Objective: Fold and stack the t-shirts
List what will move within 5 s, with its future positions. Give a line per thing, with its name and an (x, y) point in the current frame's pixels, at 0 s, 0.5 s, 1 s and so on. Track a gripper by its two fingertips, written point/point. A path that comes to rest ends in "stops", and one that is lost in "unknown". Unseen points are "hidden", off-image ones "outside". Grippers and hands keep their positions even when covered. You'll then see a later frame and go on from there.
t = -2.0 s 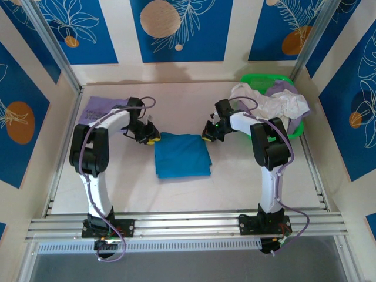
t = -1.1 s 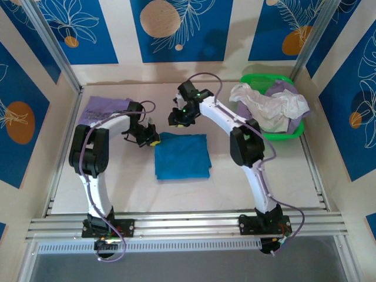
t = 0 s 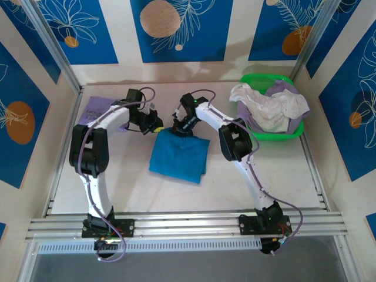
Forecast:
folded blue t-shirt: (179, 155) (179, 152) (179, 150) (181, 147) stops
robot's left gripper: (164, 128)/(164, 128) (170, 125)/(170, 125) (171, 126)/(171, 126) (171, 124)/(172, 124) (167, 122)/(169, 120) (165, 127)/(168, 124) (168, 150)/(173, 147) (165, 151)/(173, 148) (156, 149)/(167, 146) (160, 153)/(170, 149) (161, 153)/(166, 151)
robot's right gripper: (171, 140)/(171, 140) (174, 133)/(176, 135) (184, 119)/(189, 122) (196, 142)/(202, 145) (200, 133)/(206, 135) (186, 121)/(192, 124) (193, 145)/(199, 149) (196, 131)/(207, 135) (204, 146)/(216, 150) (197, 149)/(208, 153) (195, 148)/(205, 153)

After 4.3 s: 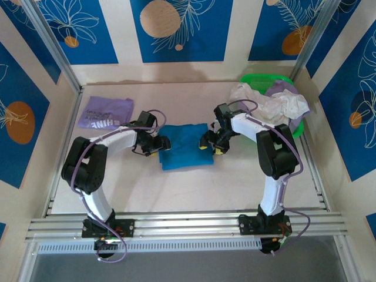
folded blue t-shirt: (186, 146) (184, 146) (181, 147) (177, 147) (175, 147) (175, 146) (175, 146) (174, 147) (161, 139) (151, 130) (137, 118)
robot's left gripper: (157, 152)/(168, 148) (161, 153)/(167, 151) (168, 150)/(169, 149) (159, 147)/(159, 147) (151, 145)/(160, 146) (150, 143)/(164, 144) (154, 148)/(167, 148) (165, 147)/(166, 147) (149, 131)/(150, 132) (140, 117)/(140, 118) (129, 104)/(130, 104)
robot's right gripper: (202, 148)/(214, 152) (195, 147)/(205, 152) (196, 149)/(206, 154) (204, 140)/(216, 148) (205, 140)/(218, 148) (207, 142)/(219, 149) (207, 143)/(219, 151) (208, 143)/(220, 151) (207, 143)/(219, 150) (204, 143)/(218, 151) (203, 140)/(218, 148)

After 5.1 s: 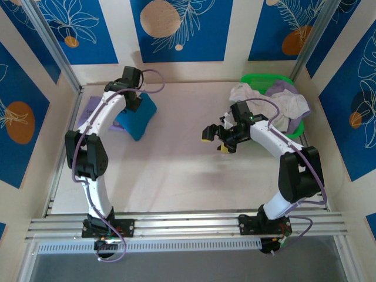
folded blue t-shirt: (134, 115) (125, 103) (119, 103) (116, 107) (112, 109) (110, 110) (108, 112) stops
robot's left gripper: (127, 102)/(128, 102) (116, 88)/(117, 88) (109, 91)/(110, 92) (107, 98)/(108, 98) (99, 102)/(99, 102) (97, 106)/(98, 106) (91, 110)/(98, 111) (75, 105)/(96, 108) (100, 110)/(122, 111) (113, 131)/(132, 129) (105, 141)/(126, 139)
robot's right gripper: (202, 140)/(217, 148) (201, 141)/(217, 149) (200, 140)/(216, 148) (200, 138)/(216, 146) (200, 138)/(216, 145) (198, 136)/(214, 144) (198, 137)/(215, 144) (201, 134)/(217, 141) (209, 135)/(227, 139) (221, 137)/(240, 135) (236, 131)/(256, 130)

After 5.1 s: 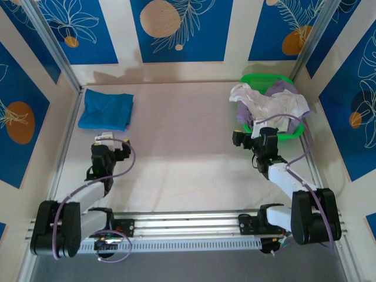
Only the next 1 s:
robot's left gripper: (104, 142)/(125, 140) (105, 140)/(126, 139) (106, 132)/(127, 131)
robot's right gripper: (237, 131)/(257, 131) (238, 128)/(257, 126) (237, 124)/(256, 122)

